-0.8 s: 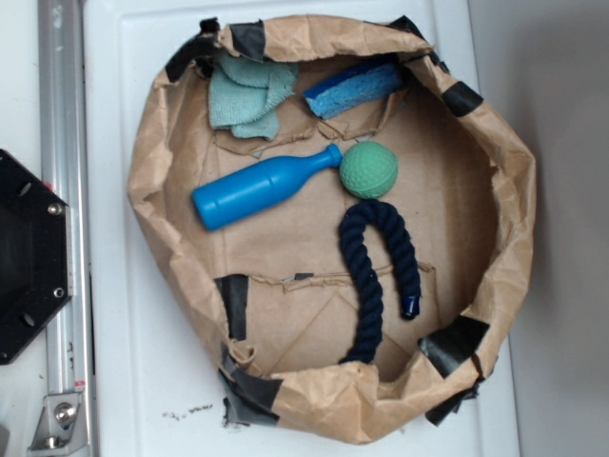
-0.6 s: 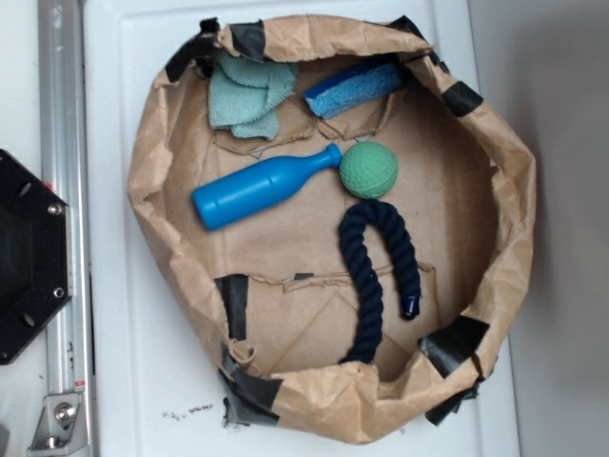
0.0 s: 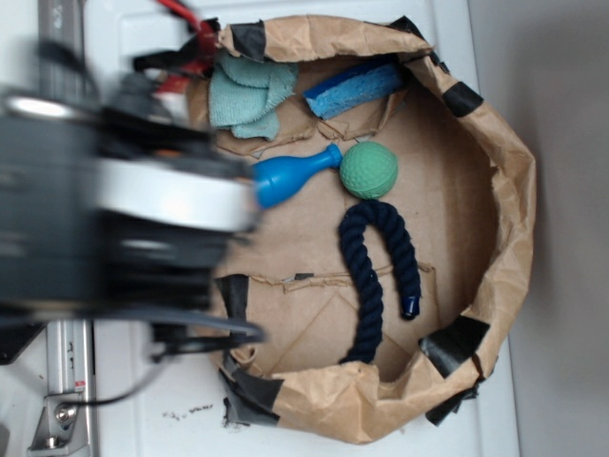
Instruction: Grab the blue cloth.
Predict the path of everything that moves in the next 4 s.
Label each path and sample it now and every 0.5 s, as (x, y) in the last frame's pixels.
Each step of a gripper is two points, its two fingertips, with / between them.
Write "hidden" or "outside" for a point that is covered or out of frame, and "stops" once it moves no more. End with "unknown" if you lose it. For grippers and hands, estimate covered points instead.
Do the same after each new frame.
blue plastic bottle: (261, 188) (261, 188) (261, 188) (261, 188) (269, 199) (279, 210) (292, 210) (304, 210) (304, 210)
green ball: (368, 169) (368, 169) (368, 169) (368, 169) (357, 173) (347, 175) (354, 165) (362, 155) (362, 153)
robot's right gripper: (169, 144)/(185, 266) (271, 95)/(269, 200) (259, 81)/(252, 175) (229, 61)/(209, 152) (270, 64)/(249, 149) (277, 63)/(257, 146) (293, 39)/(278, 114) (288, 57)/(279, 103) (283, 69)/(278, 96)

